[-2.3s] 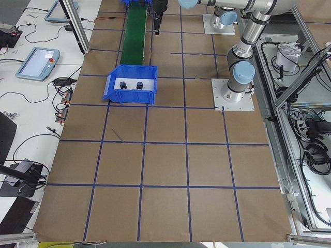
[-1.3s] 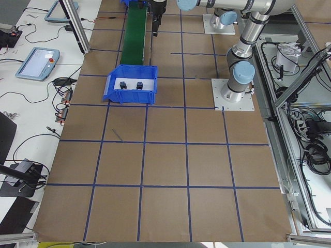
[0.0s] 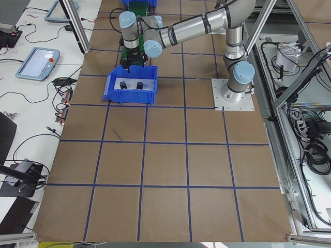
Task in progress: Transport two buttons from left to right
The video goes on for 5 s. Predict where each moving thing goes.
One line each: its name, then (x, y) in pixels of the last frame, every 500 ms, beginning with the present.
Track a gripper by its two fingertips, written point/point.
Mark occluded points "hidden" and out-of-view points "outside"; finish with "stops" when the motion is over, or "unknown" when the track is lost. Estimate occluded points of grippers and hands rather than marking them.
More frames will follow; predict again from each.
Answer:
red push button: (140, 87) (140, 87) (140, 87) (140, 87) (136, 82) (131, 78) (130, 72) (131, 65) (132, 58) stops
robot's left gripper: (130, 72)/(143, 67) (129, 81)/(143, 78) (132, 85)/(145, 82) (134, 87)/(146, 83) (135, 88)/(143, 85) (128, 80)/(134, 79) (126, 65)/(131, 62) (130, 57)/(131, 53) (127, 58)/(127, 54) stops

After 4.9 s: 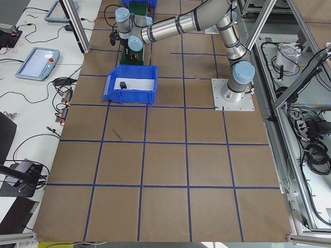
yellow push button: (124, 87) (124, 87) (124, 87) (124, 87) (124, 87) (124, 87) (124, 87) (124, 87) (125, 73) (127, 61) (130, 61)
robot's left gripper: (129, 60)/(128, 55) (127, 58)/(127, 48) (124, 57)/(126, 47) (118, 64)/(126, 56) (115, 74)/(127, 68) (116, 82)/(129, 78) (118, 90)/(130, 85) (118, 90)/(127, 87) (119, 79)/(124, 76) (126, 61)/(129, 57) (130, 59)/(130, 55)

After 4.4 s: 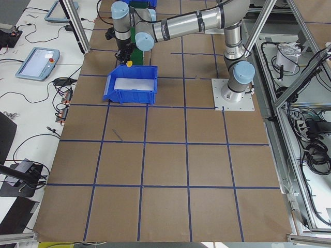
yellow push button: (127, 61) (129, 61) (131, 61) (132, 60) (132, 58) (132, 57) (133, 56) (133, 54) (133, 53) stops
robot's left gripper: (124, 65)/(128, 61) (129, 58)/(130, 54) (131, 62)/(132, 57) (130, 61)/(131, 52) (142, 43)/(143, 33) (154, 32)/(155, 21) (151, 29)/(153, 19) (151, 29)/(152, 19) (155, 30)/(156, 20) stops

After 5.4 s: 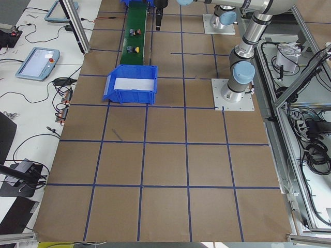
red push button: (135, 32) (135, 31) (136, 30) (136, 29) (136, 28) (136, 27) (136, 26) (136, 25) (136, 23) (135, 21) (134, 14)
yellow push button: (133, 50) (133, 48) (133, 47) (133, 46) (134, 45) (134, 44) (134, 43) (134, 42) (134, 40) stops
robot's right gripper: outside outside (146, 1)/outside (140, 9)/(143, 2) (136, 19)/(138, 12) (134, 23)/(136, 16) (134, 25)/(136, 18) (133, 26)/(135, 19) (133, 27)/(135, 20) (134, 26)/(135, 23) (132, 17)/(132, 14)

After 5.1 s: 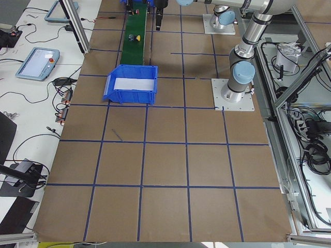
yellow push button: (134, 38) (134, 36) (135, 35) (135, 34) (135, 34) (135, 32) (135, 31) (135, 30) (136, 29) stops
robot's right gripper: (131, 14)/(132, 11) outside outside outside outside outside outside outside (134, 15)/(135, 8) (133, 23)/(135, 16) (132, 26)/(133, 19)

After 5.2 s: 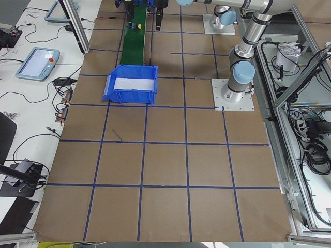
yellow push button: (136, 26) (136, 25) (135, 20) (132, 4) hidden hidden hidden hidden hidden hidden hidden
robot's right gripper: (131, 27)/(133, 20) (132, 28)/(134, 22) (131, 24)/(132, 21) (128, 6)/(128, 3) outside outside outside outside outside outside outside

